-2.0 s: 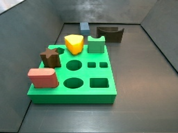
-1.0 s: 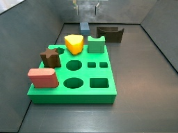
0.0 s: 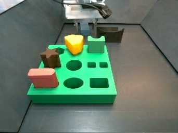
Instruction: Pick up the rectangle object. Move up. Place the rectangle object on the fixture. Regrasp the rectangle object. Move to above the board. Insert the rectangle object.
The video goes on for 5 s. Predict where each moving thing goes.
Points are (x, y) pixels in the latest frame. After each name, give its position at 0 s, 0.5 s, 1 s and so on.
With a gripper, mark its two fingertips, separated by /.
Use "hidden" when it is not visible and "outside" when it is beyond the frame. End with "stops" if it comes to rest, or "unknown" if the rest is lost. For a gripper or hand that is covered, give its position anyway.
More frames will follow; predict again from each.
blue rectangular block: (85, 29) (85, 29) (85, 28) (85, 28) (85, 23) (85, 17) (86, 9) (85, 1) (89, 1) (98, 3) (105, 4)
gripper: (93, 30)/(79, 31) (90, 32)/(82, 33) (88, 32)/(82, 32) (88, 32)/(82, 32) (89, 26)/(82, 27) (89, 21)/(83, 21) (89, 12)/(82, 13) (89, 3)/(82, 3) (94, 3)/(85, 3) (103, 8)/(94, 8) (110, 8)/(101, 8)

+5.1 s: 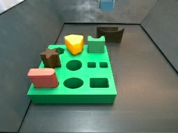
blue rectangular block: (107, 4) (112, 1) (112, 2) (111, 7) (111, 17) (110, 24) (110, 26) (110, 29) stops
gripper: (111, 8)/(103, 8) (117, 4)/(108, 4) (118, 4)/(109, 4) (118, 4)/(109, 4) (115, 18)/(107, 18) (114, 30)/(107, 30) (115, 31)/(108, 31) (121, 24)/(104, 24) (124, 11)/(106, 11) (128, 1)/outside (128, 1)/outside

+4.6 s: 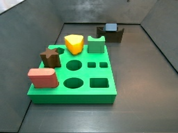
blue rectangular block: (110, 30) (110, 30) (110, 30) (110, 30) (110, 30) (110, 30) (110, 30) (110, 30) (110, 28) (109, 24) (109, 12)
gripper: (128, 1)/outside (128, 2)/outside (126, 1)/outside outside outside outside (122, 4)/(103, 3) (119, 18)/(102, 18) (117, 28)/(101, 28) (113, 28)/(106, 27) (113, 13)/(106, 13)

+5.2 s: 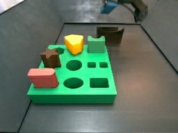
blue rectangular block: (109, 6) hidden hidden hidden hidden hidden hidden hidden (105, 35) (104, 44) (102, 59)
gripper: (113, 7)/(106, 7) outside outside outside outside outside outside outside (116, 19)/(98, 18) (114, 41)/(98, 41) (110, 59)/(94, 59)

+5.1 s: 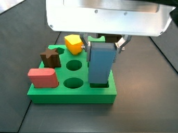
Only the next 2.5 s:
blue rectangular block: (101, 62) (100, 66) (104, 69) (102, 71) (101, 73) (100, 74)
gripper: (110, 60)/(94, 60) (108, 64)/(93, 63) (112, 67)/(97, 66) (110, 66)/(96, 65) (107, 71)/(93, 71) (108, 71)/(94, 71)

